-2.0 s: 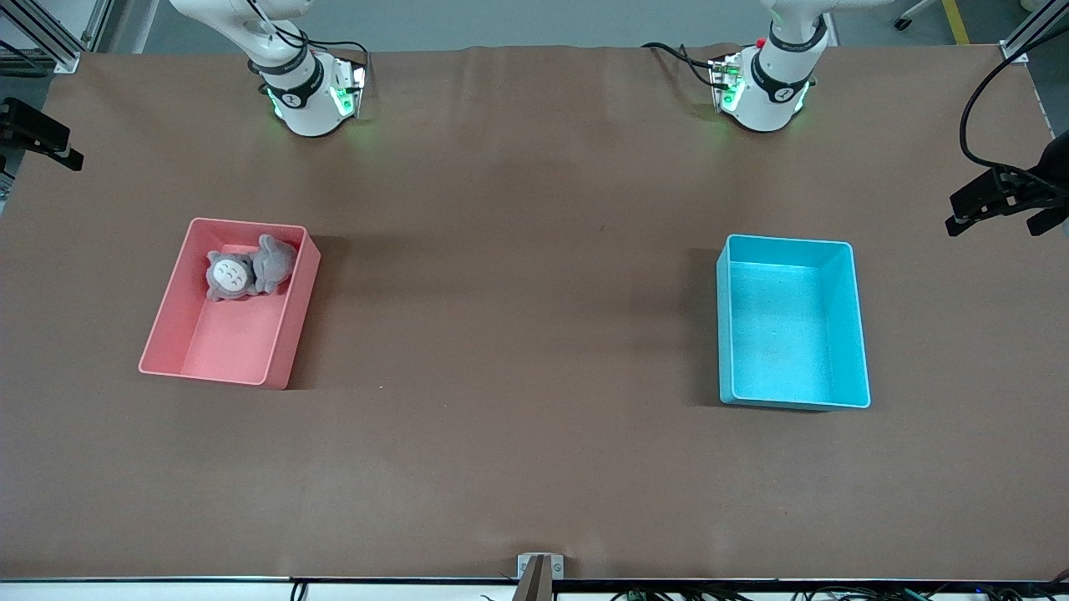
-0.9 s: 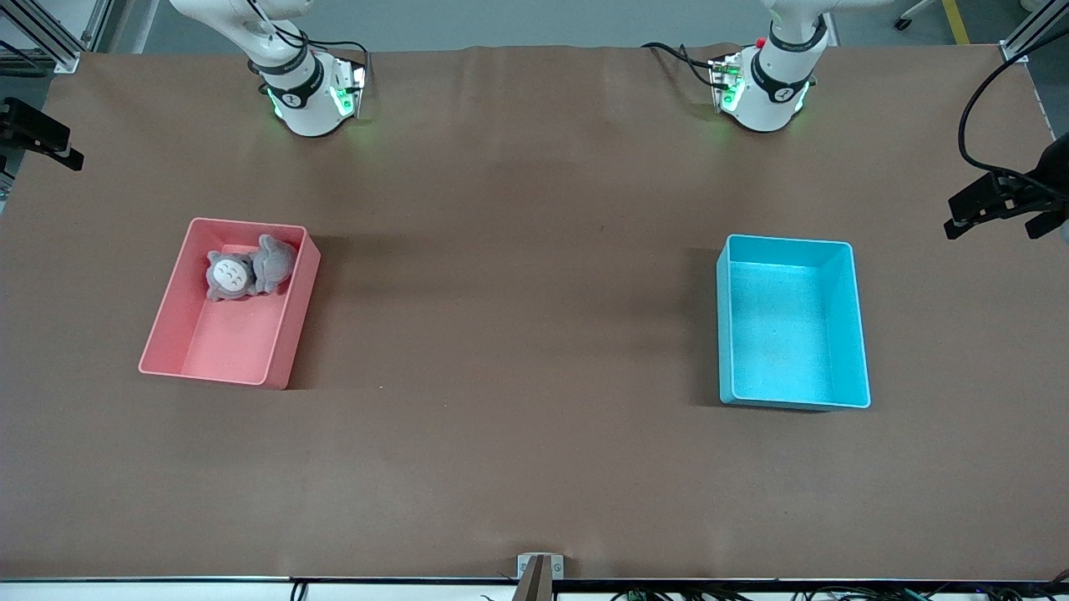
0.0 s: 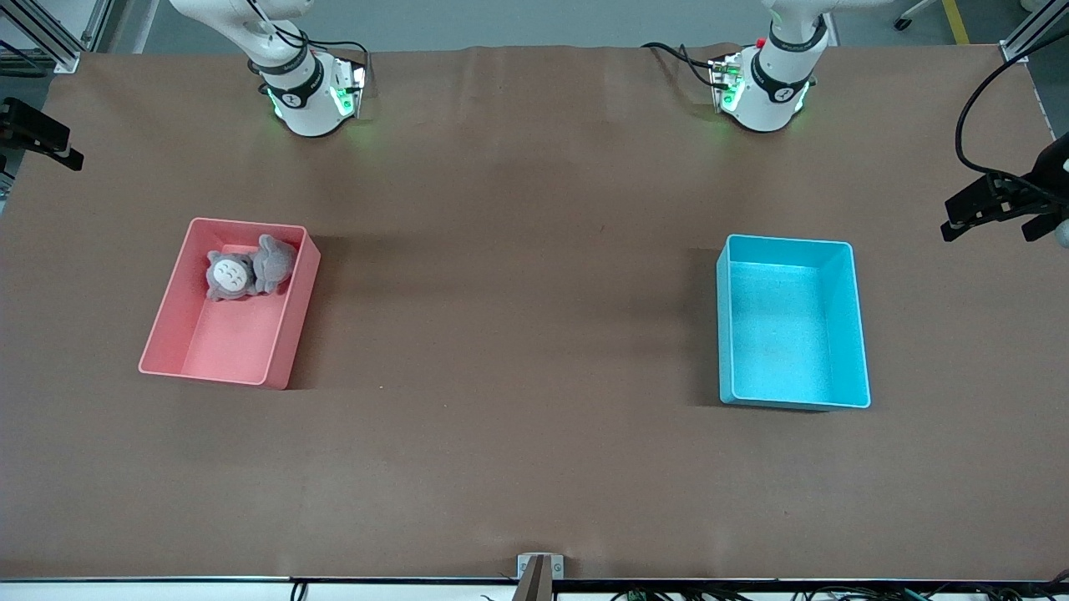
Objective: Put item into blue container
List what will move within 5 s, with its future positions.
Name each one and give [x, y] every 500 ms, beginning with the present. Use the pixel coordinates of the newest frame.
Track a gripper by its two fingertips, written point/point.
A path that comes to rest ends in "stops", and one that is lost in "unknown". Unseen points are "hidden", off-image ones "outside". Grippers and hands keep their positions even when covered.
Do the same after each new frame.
robot's right gripper: [7, 166]/[79, 164] [24, 185]/[92, 184] [66, 235]/[127, 236] [91, 242]/[144, 246] [143, 245]/[189, 250] [180, 253]/[221, 261] [197, 258]/[236, 269] [215, 264]/[251, 280] [224, 267]/[252, 281] [221, 266]/[234, 272] [218, 262]/[232, 271]

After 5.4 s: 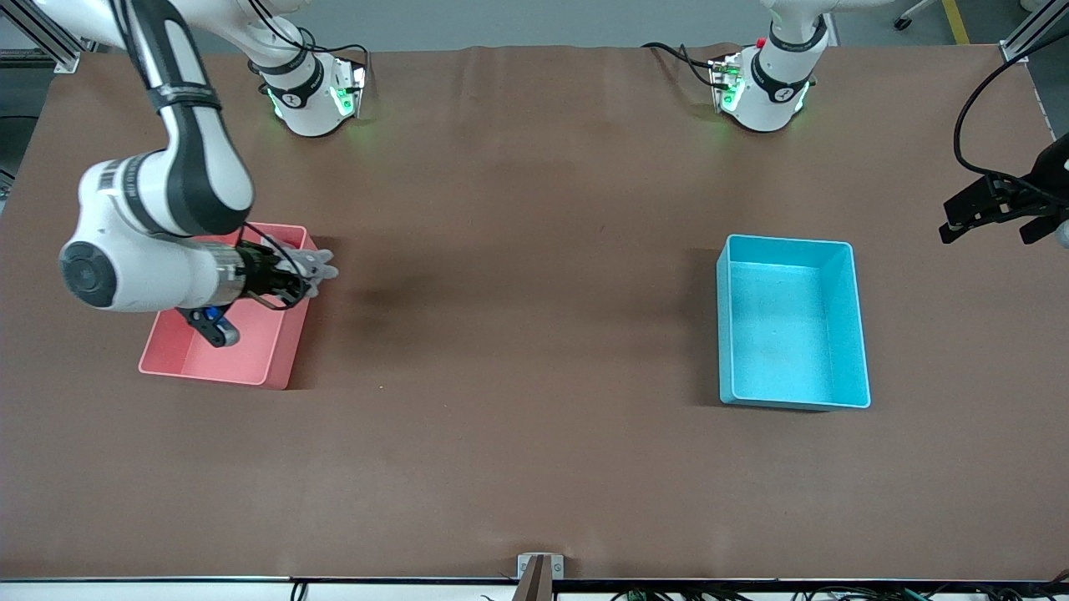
gray plush toy with white face: [306, 270] [436, 289] [501, 304] [508, 315] [498, 324] stops
robot's left gripper: [946, 238]/[1021, 238] [936, 254]/[1008, 255] [888, 277]/[952, 280] [791, 267]/[853, 272] [664, 281]/[721, 284] [568, 300]/[620, 300] [505, 303]/[552, 301] [486, 315]/[530, 315] [472, 315]/[514, 317] [477, 319]/[517, 320] [483, 324]/[509, 325]
robot's right gripper: [299, 268]/[309, 277] [428, 283]/[435, 293] [504, 297]/[510, 308] [506, 302]/[517, 321] [454, 298]/[479, 339] [329, 302]/[368, 335] [241, 292]/[282, 313] [242, 275]/[279, 291] [252, 265]/[289, 278] [253, 255]/[289, 268] [255, 250]/[289, 263]

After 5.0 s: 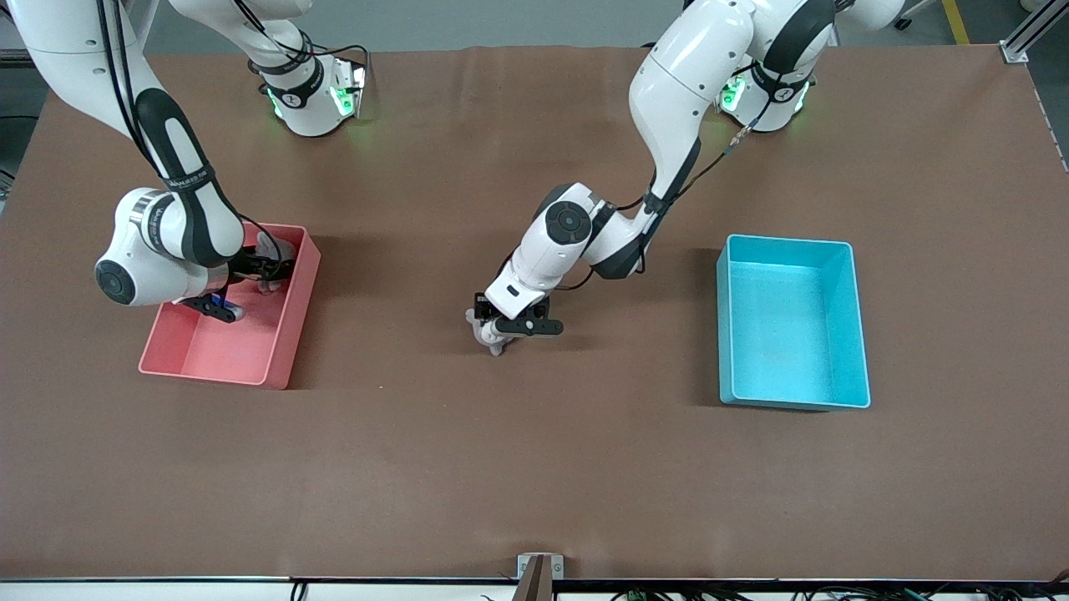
gray plush toy with white face: [496, 326] [499, 332] [579, 324] [704, 310] [767, 312] [786, 320] [796, 326] [794, 325] [797, 322] [792, 314] [793, 308]
plain gray plush toy: [274, 264] [271, 265] [264, 272] [307, 276] [417, 288] [484, 304] [512, 315] stops
robot's left gripper: [483, 324]/[510, 325] [493, 330]/[506, 330] [566, 316]/[580, 317] [711, 304]/[726, 308] [763, 310]/[778, 314] [782, 315]/[795, 319] [788, 319]/[801, 323] [782, 317]/[794, 321] [786, 319]/[808, 327] [761, 292]/[808, 310] [678, 251]/[730, 263]
robot's right gripper: [255, 250]/[289, 263] [265, 257]/[281, 263] [245, 269]/[255, 273] [306, 270]/[315, 276] [450, 283]/[456, 292] [519, 297]/[524, 307] [512, 293]/[529, 330] [455, 297]/[488, 333] [310, 309]/[360, 328] [177, 310]/[232, 316] [107, 306]/[165, 314]

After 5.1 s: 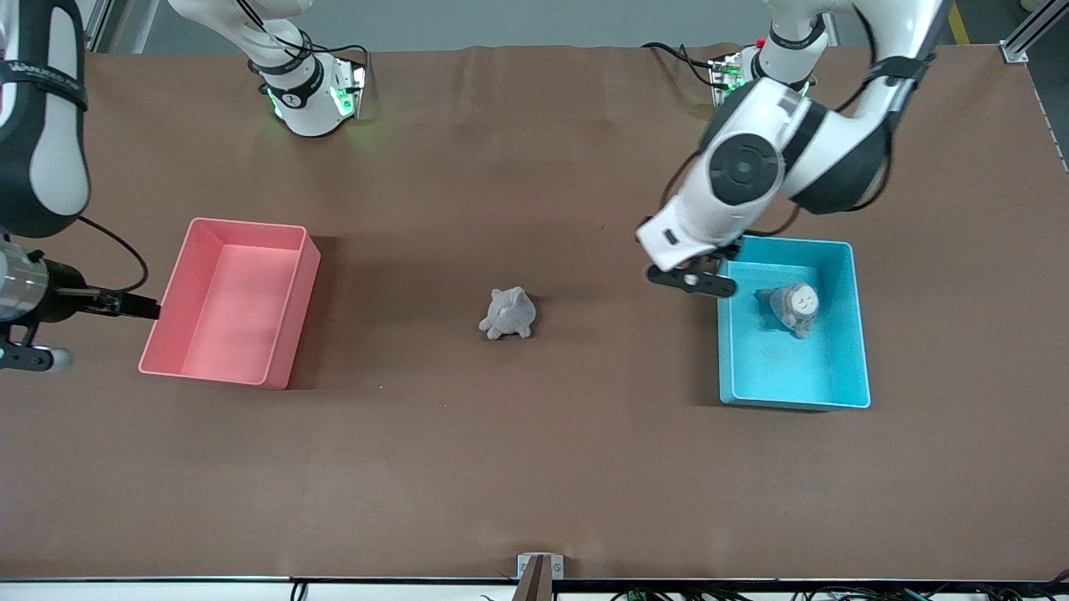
plain gray plush toy: [508, 314] [508, 314] [508, 314] [508, 314] [508, 315] [509, 317] [509, 321] [519, 326] [580, 316] [695, 295] [758, 297]
robot's left gripper: [657, 247]/[709, 257] [555, 255]/[605, 259] [509, 279]/[556, 283] [494, 289]/[539, 293] [495, 305]/[538, 309] [487, 302]/[529, 306] [499, 309]/[528, 312] [512, 323]/[525, 325] [585, 297]/[602, 298] [707, 272]/[722, 274] [763, 284]/[778, 287]
robot's right gripper: [99, 305]/[157, 313] [74, 302]/[133, 308] [84, 303]/[143, 307] [78, 301]/[138, 305] [75, 296]/[134, 301] [63, 276]/[124, 281] [31, 218]/[95, 224] [27, 198]/[92, 203] [27, 176]/[93, 179] [40, 180]/[107, 181] [28, 180]/[97, 181]

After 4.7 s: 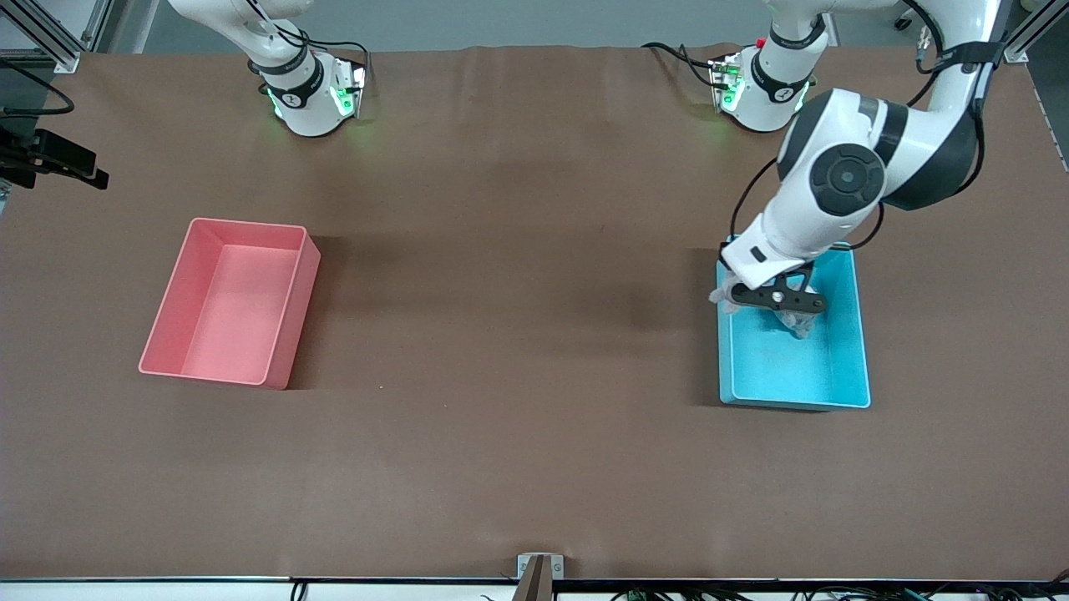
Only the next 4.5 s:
plain gray plush toy: [738, 290] [767, 301] [765, 311] [764, 321] stops
robot's left gripper: [740, 273]/[756, 275] [770, 286]/[784, 289] [761, 300]/[775, 304] [756, 308]/[774, 312] [773, 311]/[822, 320] [834, 264]/[896, 270] [905, 214]/[977, 214] [955, 202]/[1032, 199] [958, 203]/[1035, 200] [961, 211]/[1038, 207]
robot's right gripper: [37, 181]/[105, 182] [26, 179]/[94, 180] [22, 173]/[91, 174] [26, 171]/[95, 172] [28, 167]/[98, 167] [34, 164]/[104, 163] [33, 157]/[104, 156] stops

